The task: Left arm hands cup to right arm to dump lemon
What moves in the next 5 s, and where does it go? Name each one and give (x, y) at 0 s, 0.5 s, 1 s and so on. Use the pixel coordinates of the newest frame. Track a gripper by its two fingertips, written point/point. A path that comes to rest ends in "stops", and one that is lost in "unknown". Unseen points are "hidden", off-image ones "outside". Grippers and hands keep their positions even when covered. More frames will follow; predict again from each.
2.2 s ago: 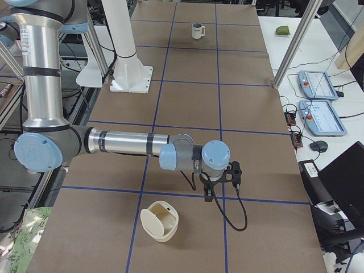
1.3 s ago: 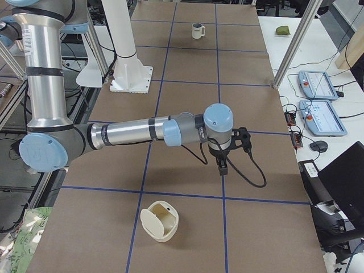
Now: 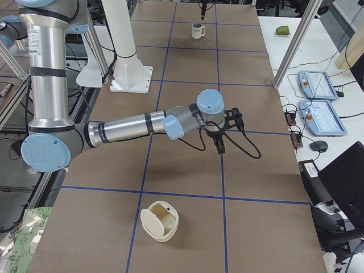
white mug: (197, 31) (198, 31) (198, 31) (199, 31) (207, 31) (215, 30) (222, 38) (225, 47) (225, 53) (225, 58) (222, 58)
robot's left gripper: (204, 17)/(203, 22) (201, 22)/(200, 27) (201, 25)/(199, 29) (200, 28)/(200, 28) (204, 23)/(204, 23) (215, 23)/(215, 23) (219, 37)/(220, 37) (225, 45)/(226, 45) (224, 51)/(225, 51) (222, 54)/(222, 54) (220, 55)/(220, 55)
robot's right gripper: (215, 133)/(221, 150) (215, 125)/(222, 142) (215, 120)/(222, 136) (216, 116)/(224, 133) (221, 109)/(230, 124) (226, 94)/(237, 107) (229, 72)/(240, 82) (217, 65)/(226, 72) (209, 63)/(218, 68) (207, 62)/(216, 66) (207, 60)/(215, 64)

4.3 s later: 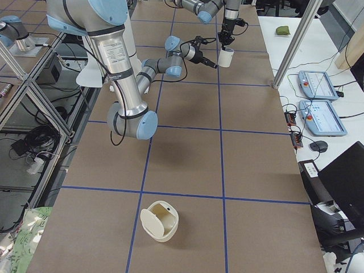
white mug: (226, 57) (223, 58) (221, 58) (219, 58) (218, 58) (216, 58) (215, 58) (214, 58) stops
robot's left gripper: (223, 53)/(223, 53) (221, 55)/(221, 55) (218, 54)/(218, 54) (216, 53)/(216, 53) (215, 53)/(215, 53) (214, 52)/(214, 52) (213, 53)/(214, 53) (213, 53)/(213, 53) (210, 53)/(211, 53) (209, 53)/(209, 53) (206, 48)/(210, 50)

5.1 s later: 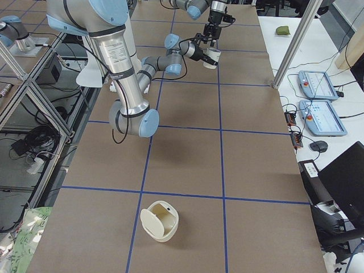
white mug: (212, 59) (216, 68) (217, 78) (210, 98) (195, 129) (180, 160) (173, 168) (165, 177) (162, 180) (164, 180) (166, 180)
robot's left gripper: (207, 45)/(213, 48) (216, 41)/(223, 44) (218, 41)/(226, 44) stops
robot's right gripper: (210, 60)/(217, 65) (215, 69)/(221, 76) (215, 83)/(219, 93) (204, 105)/(208, 118) (196, 136)/(199, 152) (181, 152)/(182, 171) (164, 162)/(163, 181) (163, 166)/(160, 184) (167, 169)/(162, 184) (170, 170)/(164, 180) (174, 174)/(167, 179)

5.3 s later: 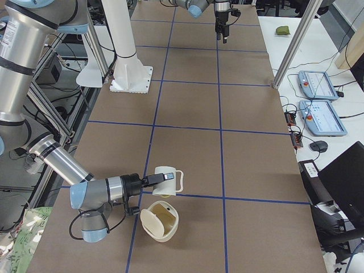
white mug: (166, 181) (166, 182) (167, 183) (167, 182) (168, 178) (168, 174) (169, 168) (185, 159) (211, 148) (236, 138) (253, 131)
yellow lemon: (165, 193) (166, 206) (166, 219) (167, 226) stops
robot's right gripper: (174, 176)/(167, 179) (173, 176)/(167, 175) (177, 179)/(171, 175) (175, 182)/(169, 176) (175, 176)/(170, 173) (174, 167)/(170, 173) (172, 155)/(170, 168) (184, 137)/(183, 155) (209, 132)/(210, 153) (232, 134)/(237, 153) (250, 129)/(260, 140)

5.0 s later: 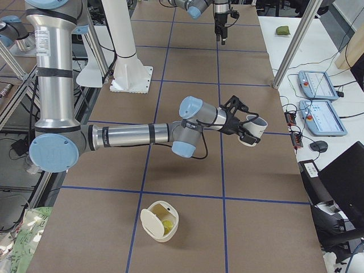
white mug: (253, 131) (249, 103) (245, 76) (238, 63) (230, 54) (223, 48) (221, 48) stops
robot's left gripper: (219, 44)/(223, 47) (219, 43)/(224, 46) (220, 43)/(224, 45) (224, 36)/(229, 38) (223, 32)/(230, 31) (221, 33)/(228, 30) (220, 33)/(226, 31) (216, 38)/(222, 36) (215, 41)/(220, 40) (215, 43)/(219, 42) (216, 44)/(219, 44)
robot's right gripper: (250, 129)/(260, 139) (255, 105)/(264, 109) (246, 77)/(254, 79) (235, 65)/(241, 67) (225, 55)/(230, 56) (224, 50)/(229, 51) (222, 52)/(227, 52) stops

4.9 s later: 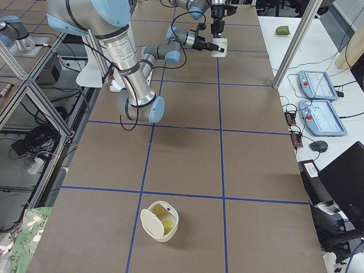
white mug: (220, 48) (220, 48) (220, 47) (220, 47) (221, 47) (222, 47) (223, 46) (227, 41) (232, 34) (239, 29) (248, 25)
robot's left gripper: (216, 44)/(219, 43) (216, 46)/(218, 45) (216, 47)/(218, 46) (217, 46)/(217, 46) (217, 46)/(218, 46) (218, 46)/(219, 46) (220, 45)/(220, 45) (222, 43)/(222, 43) (227, 36)/(227, 36) (239, 26)/(240, 26) (247, 24)/(247, 24)

